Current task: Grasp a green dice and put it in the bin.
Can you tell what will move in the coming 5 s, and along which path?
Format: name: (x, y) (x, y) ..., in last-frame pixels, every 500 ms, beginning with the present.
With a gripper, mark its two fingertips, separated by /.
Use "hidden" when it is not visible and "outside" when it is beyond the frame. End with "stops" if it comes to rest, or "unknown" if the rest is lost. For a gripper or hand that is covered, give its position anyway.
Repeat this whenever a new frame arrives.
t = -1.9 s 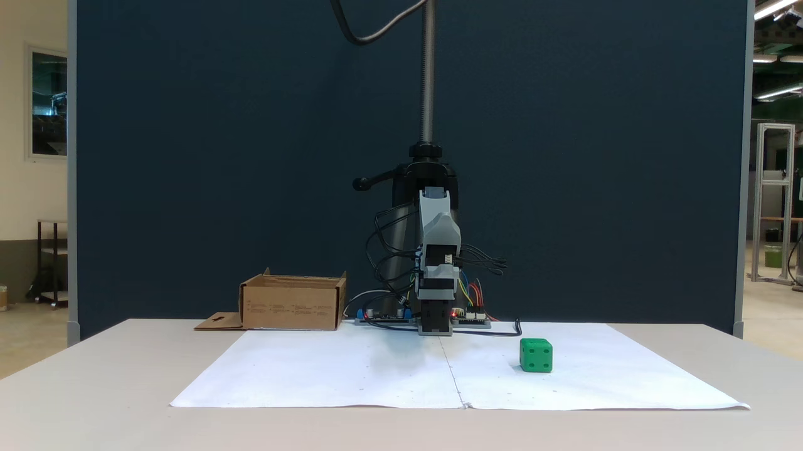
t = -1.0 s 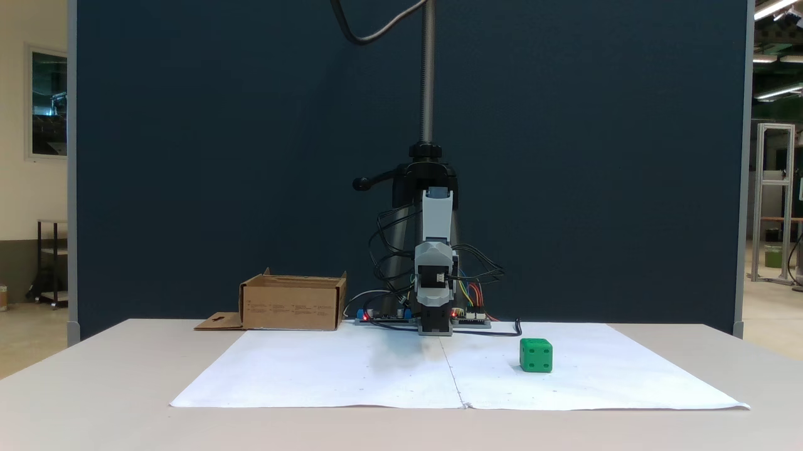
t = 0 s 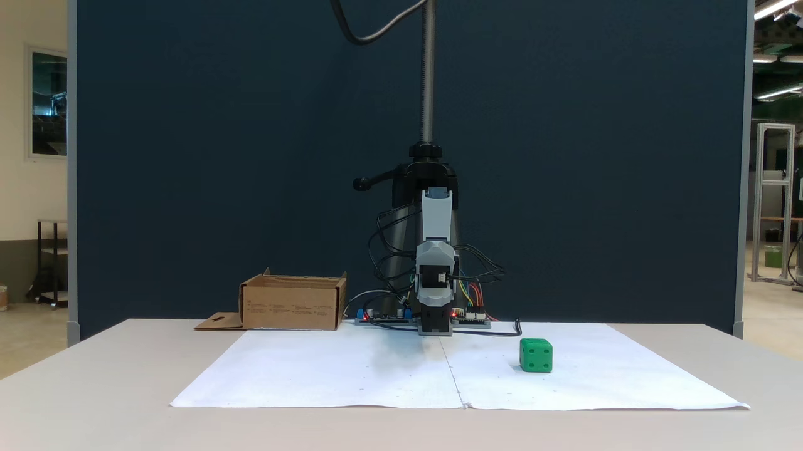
gripper: (438, 199)/(439, 237) (438, 199)/(439, 236) (435, 183)/(436, 226) (468, 147)/(459, 190) (539, 229)/(507, 251) (596, 259)/(554, 275) (611, 303)/(566, 313) (607, 314)/(564, 323) (620, 323)/(577, 332) (623, 337)/(580, 344) (627, 356)/(583, 362)

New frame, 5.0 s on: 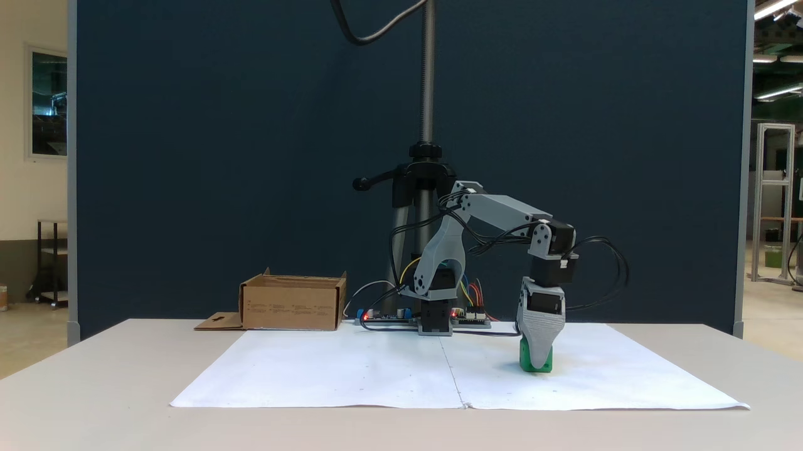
green dice: (536, 356) (536, 356) (536, 356) (536, 356) (529, 351) (437, 307) (340, 271) (306, 258) (296, 264) hidden hidden
gripper: (627, 356)/(583, 362) (620, 366)/(576, 370) (611, 370)/(576, 373) (616, 368)/(581, 372) (608, 369)/(584, 372) (489, 298)/(471, 307) (282, 246)/(293, 260) (243, 226)/(256, 239) (253, 235)/(261, 247) (243, 250)/(251, 263) (236, 240)/(247, 258)

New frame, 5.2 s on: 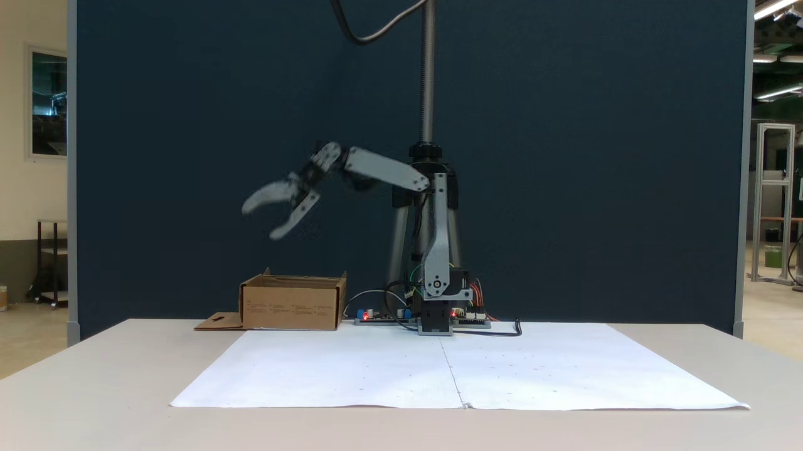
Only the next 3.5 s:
gripper: (226, 176)/(234, 200) (283, 101)/(291, 143) (413, 144)/(416, 189) (451, 189)/(452, 230) (448, 262)/(449, 299) (447, 227)/(448, 266) (445, 200)/(447, 235) (441, 179)/(444, 210)

